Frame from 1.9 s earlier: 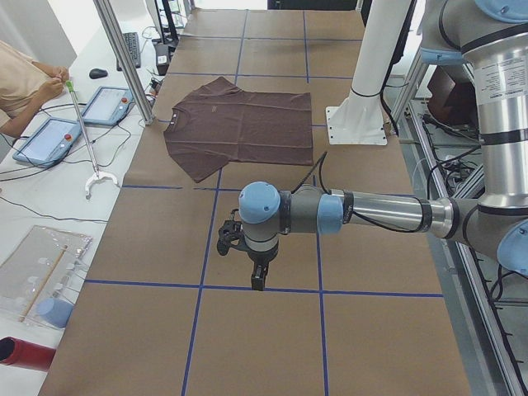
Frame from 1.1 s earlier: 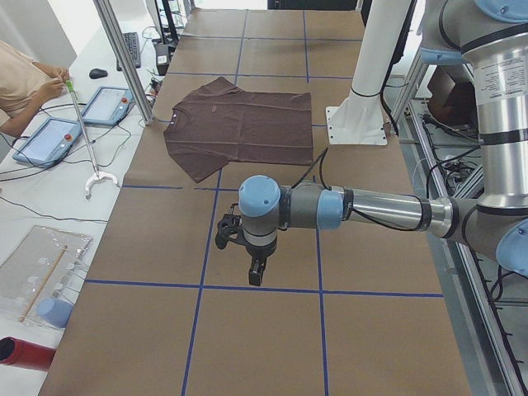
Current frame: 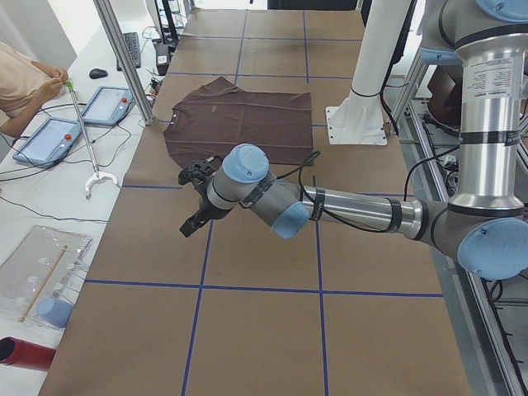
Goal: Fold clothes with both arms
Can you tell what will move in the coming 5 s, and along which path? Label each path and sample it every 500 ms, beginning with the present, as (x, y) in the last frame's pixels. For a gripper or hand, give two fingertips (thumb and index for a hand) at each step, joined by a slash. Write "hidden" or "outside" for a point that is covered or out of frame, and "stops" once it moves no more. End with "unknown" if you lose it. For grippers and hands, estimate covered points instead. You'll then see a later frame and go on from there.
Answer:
robot's right gripper: (247, 6)/(246, 0) (223, 28)/(224, 24) (216, 59)/(218, 54) (222, 75)/(224, 69) (223, 80)/(224, 74) (221, 80)/(222, 75) (221, 81)/(223, 75) (221, 79)/(221, 78) stops

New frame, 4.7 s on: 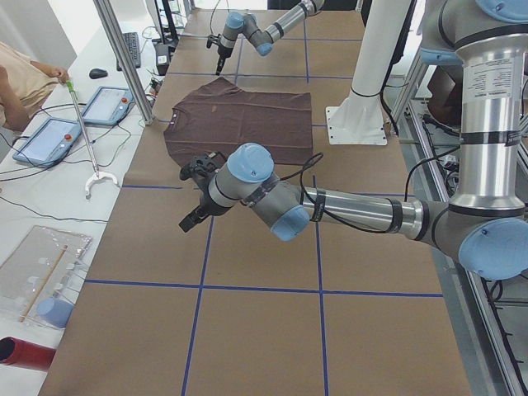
robot's left gripper: (186, 227)/(209, 210) (186, 228)/(209, 210) (186, 228)/(209, 211) (187, 229)/(210, 211) (188, 230)/(211, 212) (188, 230)/(211, 212) (188, 230)/(211, 212) (186, 214)/(209, 198) (186, 187)/(204, 168) (189, 173)/(196, 160) (191, 174)/(194, 163)
robot's right gripper: (217, 76)/(218, 73) (219, 78)/(220, 75) (220, 80)/(221, 76) (219, 78)/(219, 78) (212, 83)/(212, 83) (212, 96)/(212, 96) (210, 100)/(213, 96) (200, 78)/(205, 69) (209, 33)/(210, 27) (224, 12)/(223, 6) (229, 10)/(227, 5)

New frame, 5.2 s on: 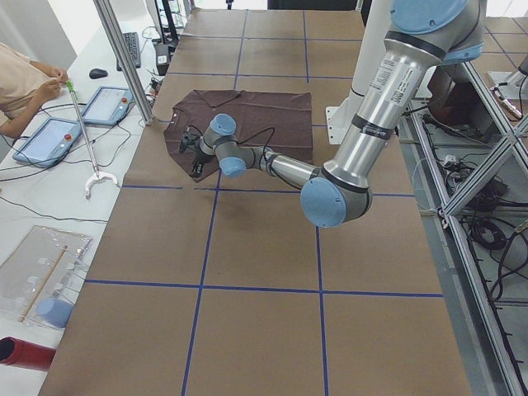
robot's left gripper: (192, 176)/(194, 165) (195, 181)/(197, 171) (195, 183)/(197, 174) (195, 183)/(197, 174) (195, 183)/(197, 175) (196, 182)/(198, 176) (196, 169)/(196, 168) (196, 148)/(196, 147) (201, 140)/(201, 140) (202, 140)/(203, 134) (217, 132)/(223, 117)
robot's right gripper: (229, 10)/(227, 5) (229, 10)/(227, 4) (230, 10)/(228, 5) (229, 10)/(228, 5) (229, 10)/(227, 5) (229, 10)/(227, 5) (229, 10)/(228, 5) (229, 10)/(227, 5) (229, 10)/(227, 5) (229, 11)/(228, 5) (240, 21)/(239, 15)

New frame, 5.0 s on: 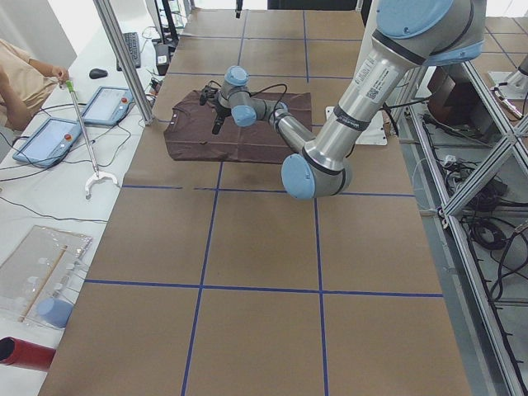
hand on the left: outside outside outside outside (24, 68)/(31, 69) (53, 74)/(59, 79) (59, 78)/(64, 82) (58, 80)/(63, 84) (50, 77)/(57, 82) outside outside
robot's left gripper: (218, 132)/(224, 117) (239, 132)/(245, 115) (275, 146)/(276, 129) (300, 163)/(299, 152) (310, 167)/(309, 160) (311, 167)/(309, 160) (311, 164)/(310, 160) (310, 163)/(310, 163) (310, 159)/(310, 159) (309, 149)/(309, 149) (309, 147)/(309, 146)
robot's right gripper: (240, 21)/(240, 16) (264, 49)/(266, 43) (291, 72)/(294, 66) (299, 75)/(302, 69) (300, 74)/(302, 68) (300, 74)/(302, 68) (299, 73)/(302, 68) (299, 73)/(302, 67) (299, 74)/(302, 69) (301, 85)/(305, 79) (305, 94)/(309, 87)

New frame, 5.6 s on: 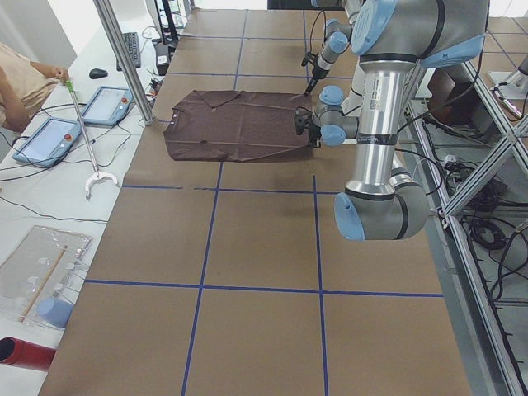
dark brown T-shirt: (240, 126) (240, 126) (240, 126) (240, 126) (247, 123) (254, 119) (251, 121) (248, 123) (245, 125) (243, 126) (241, 127)
hand on the left: outside outside outside outside outside (54, 71)/(61, 74) (55, 74)/(61, 77) (56, 77)/(61, 81) (57, 79)/(61, 83) (57, 79)/(61, 83) (42, 76)/(45, 77)
robot's left gripper: (309, 146)/(309, 146) (309, 145)/(309, 145) (309, 145)/(309, 145) (309, 145)/(309, 145) (310, 142)/(310, 142) (324, 108)/(324, 108) (317, 98)/(317, 98) (281, 107)/(281, 107) (253, 114)/(253, 114) (227, 132)/(227, 131) (217, 149)/(217, 149)
robot's right gripper: (305, 96)/(309, 89) (306, 97)/(309, 91) (306, 97)/(309, 92) (306, 96)/(308, 93) (305, 92)/(305, 92) (314, 64)/(315, 64) (311, 51)/(311, 51) (285, 49)/(285, 49) (254, 59)/(254, 59) (235, 74)/(235, 74) (226, 85)/(226, 85)

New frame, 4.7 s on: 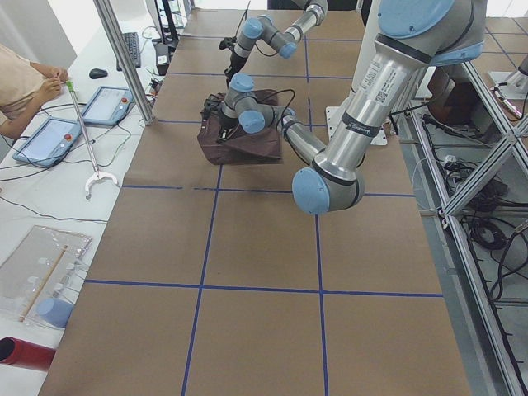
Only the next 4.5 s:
hand on the left: (57, 79)/(61, 83) (31, 73)/(31, 72) (4, 66)/(2, 60) (4, 67)/(2, 62) (4, 69)/(2, 64) (4, 68)/(2, 63) (9, 66)/(7, 61) (16, 64)/(12, 59) (22, 63)/(18, 57) (60, 74)/(67, 78)
robot's left gripper: (220, 141)/(220, 141) (216, 151)/(216, 151) (217, 152)/(217, 152) (217, 153)/(217, 151) (219, 153)/(224, 143) (248, 156)/(250, 139) (269, 159)/(268, 151) (274, 161)/(274, 153) (275, 159)/(275, 157) (274, 158)/(274, 158)

